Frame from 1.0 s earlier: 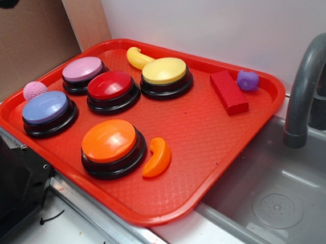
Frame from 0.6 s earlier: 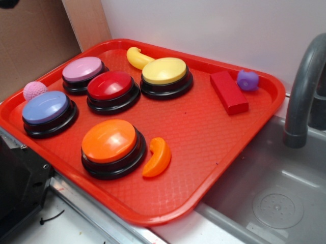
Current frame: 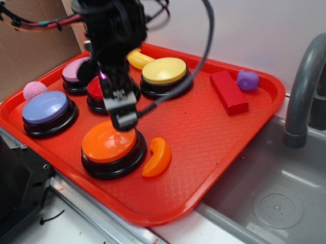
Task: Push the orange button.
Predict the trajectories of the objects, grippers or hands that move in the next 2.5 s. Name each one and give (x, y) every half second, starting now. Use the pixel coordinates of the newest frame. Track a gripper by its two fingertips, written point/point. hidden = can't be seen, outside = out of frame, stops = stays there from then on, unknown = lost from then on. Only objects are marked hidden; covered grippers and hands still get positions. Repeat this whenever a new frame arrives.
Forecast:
robot's right gripper: (115, 85)/(126, 116) (108, 132)/(117, 164) (101, 134)/(111, 166) (103, 129)/(113, 161) (99, 115)/(112, 143) (97, 95)/(112, 122)

